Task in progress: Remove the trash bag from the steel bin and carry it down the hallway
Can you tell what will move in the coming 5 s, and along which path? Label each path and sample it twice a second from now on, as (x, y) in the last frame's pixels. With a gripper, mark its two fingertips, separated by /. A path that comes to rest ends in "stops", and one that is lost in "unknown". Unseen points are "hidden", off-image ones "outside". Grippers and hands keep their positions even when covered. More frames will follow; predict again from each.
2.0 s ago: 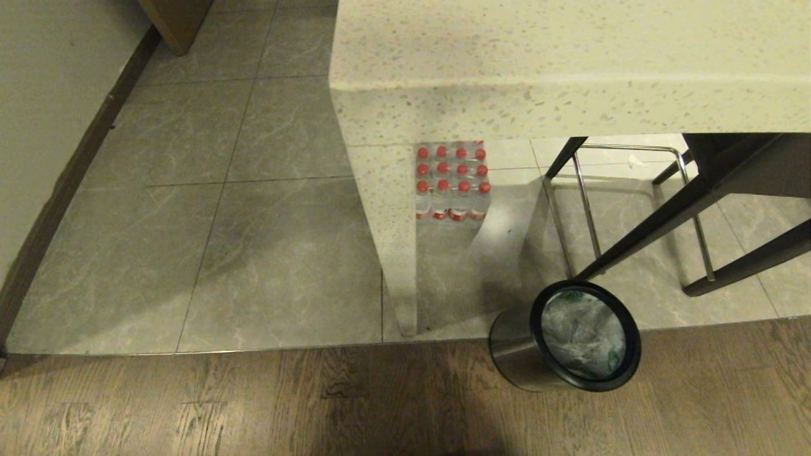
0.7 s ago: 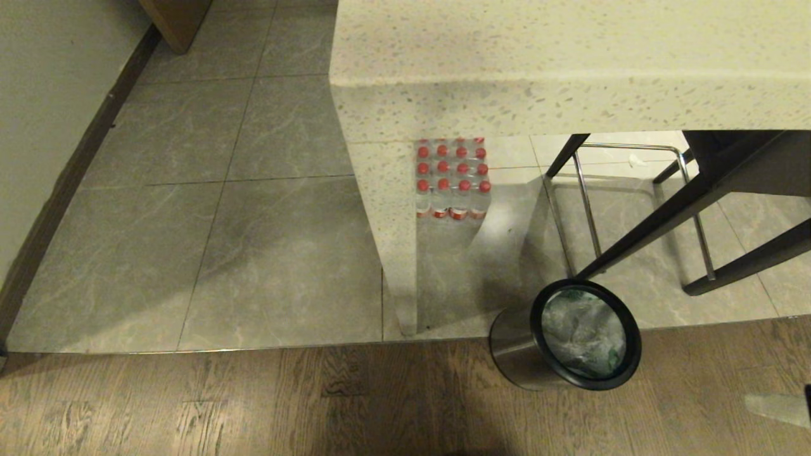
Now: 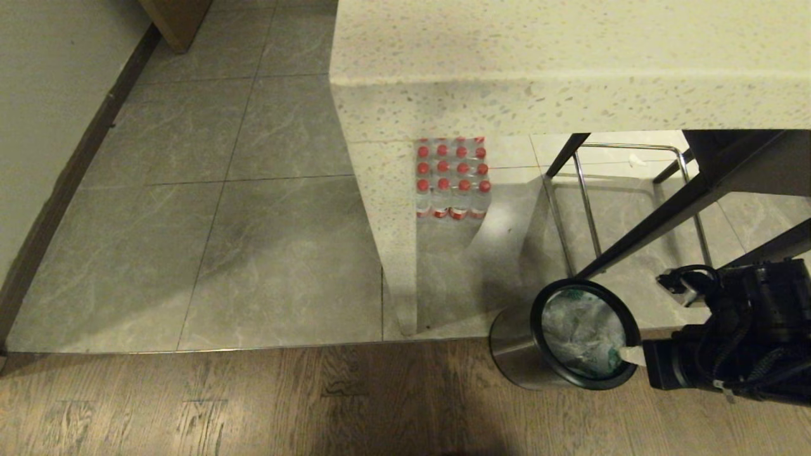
steel bin outer shell with black rim: (565, 336) (565, 336) (565, 336) (565, 336) (565, 336) (569, 337) (582, 342) (605, 351) (649, 365) (693, 379) (728, 400)
white plastic trash bag with green print: (579, 334) (579, 334) (579, 334) (579, 334) (579, 334) (579, 334) hidden hidden hidden hidden (574, 355)
robot's right gripper: (622, 356)/(623, 356) (569, 352)/(589, 348) (536, 349)/(575, 341) (512, 340)/(555, 333) (514, 338)/(541, 334) (526, 335)/(535, 334) (543, 330)/(554, 328) (566, 337)/(578, 334) (607, 340)/(620, 335) (708, 355)/(724, 349) outside

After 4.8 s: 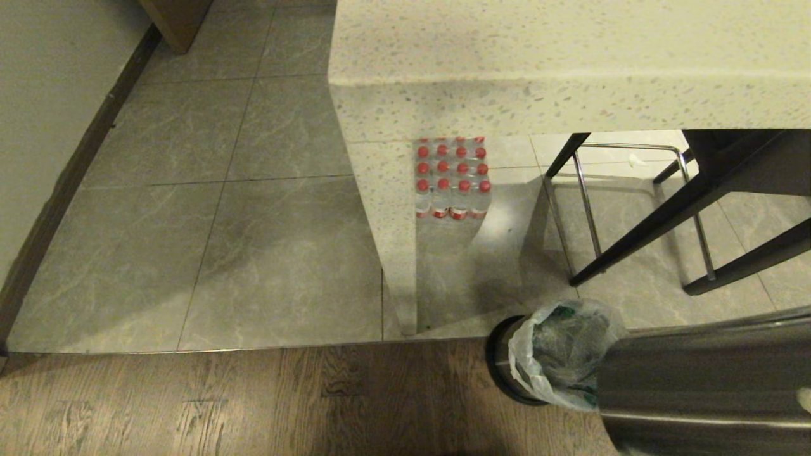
steel bin outer shell with black rim: (720, 388) (741, 418) (753, 434) (762, 437) (764, 426) (753, 386) (725, 356) (710, 356) stops
robot's right gripper: (802, 394)/outside outside outside outside outside (776, 332)/(792, 339) (708, 306)/(721, 312) (692, 313)/(716, 323) (680, 300)/(726, 318) (627, 319)/(676, 327) (645, 379)/(646, 379)

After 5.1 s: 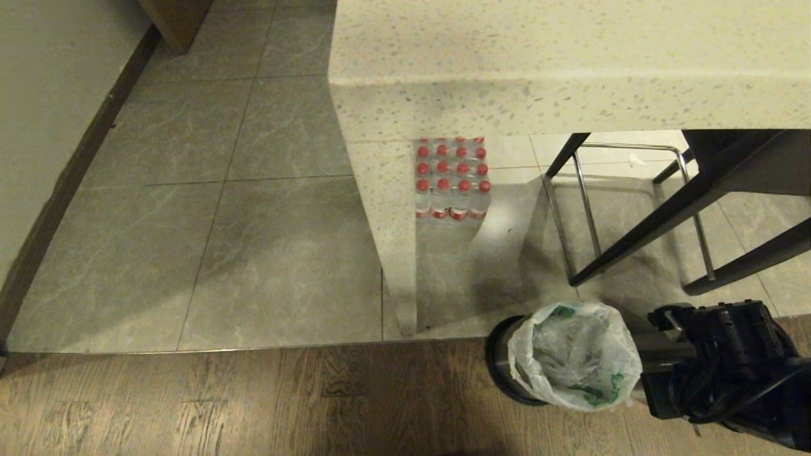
robot's right gripper: (651, 381)/(653, 381) (638, 386)/(640, 386) (661, 394)/(662, 394) (674, 395)/(675, 395) (685, 403)/(687, 403) (643, 384)/(669, 383) (630, 382)/(675, 379) (620, 358)/(671, 358) (623, 333)/(677, 348) (618, 308)/(664, 336) (605, 312)/(648, 339)

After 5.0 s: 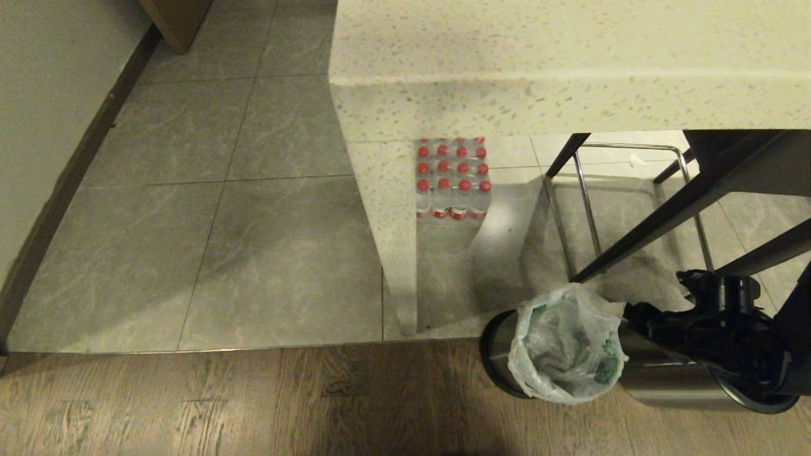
robot's right gripper: (605, 312)/(648, 339) (610, 329)/(660, 342) (613, 335)/(659, 352) (613, 287)/(637, 323) (614, 293)/(633, 332) (611, 281)/(629, 316) (594, 287)/(613, 320) (586, 291)/(607, 322) (583, 297)/(606, 325) (581, 290)/(601, 319) (579, 292)/(595, 315)

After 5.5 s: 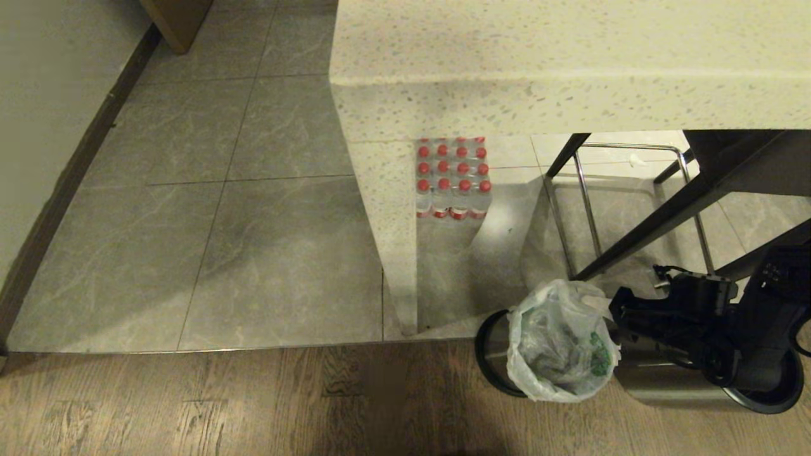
white plastic trash bag with green print: (563, 341) (564, 342) (565, 348) (562, 356) (560, 357) (571, 352) (584, 346) (608, 336) (653, 333) (704, 384) (701, 413)
robot's right gripper: (585, 302)/(586, 303) (591, 301)/(592, 302) (592, 337)/(592, 337) (591, 375)/(592, 375) (597, 386)/(599, 386) (624, 361)/(625, 361) (651, 330)/(652, 330) (685, 306)/(687, 306) (742, 297)/(744, 297) outside outside

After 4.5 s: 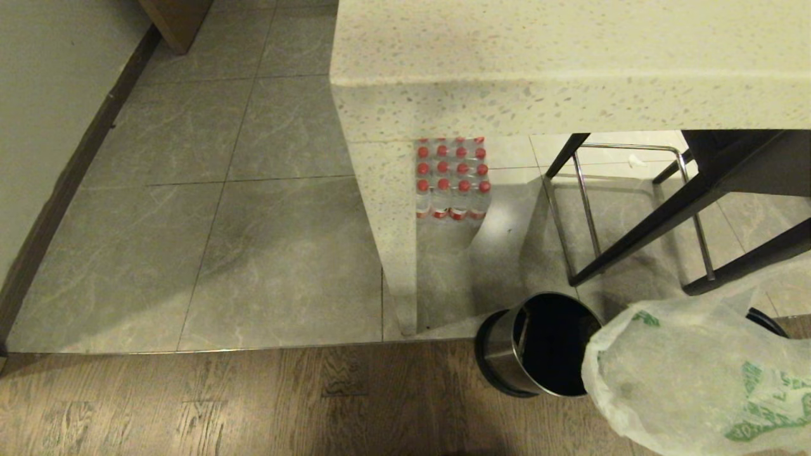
steel bin outer shell with black rim: (707, 358) (707, 358) (707, 358) (707, 358) (707, 358) (707, 358) (707, 358) (707, 359) (699, 364) (691, 376) (683, 388)
white plastic trash bag with green print: (705, 383) (701, 411) (699, 420) (698, 423) (685, 421) (682, 423) (680, 424) (688, 427) (684, 426) (692, 431) (696, 432)
steel inner bin with black base: (544, 346) (544, 346) (544, 346) (544, 346) (544, 346) (544, 346) (544, 346) (543, 346) (540, 355) (536, 371) (532, 388)

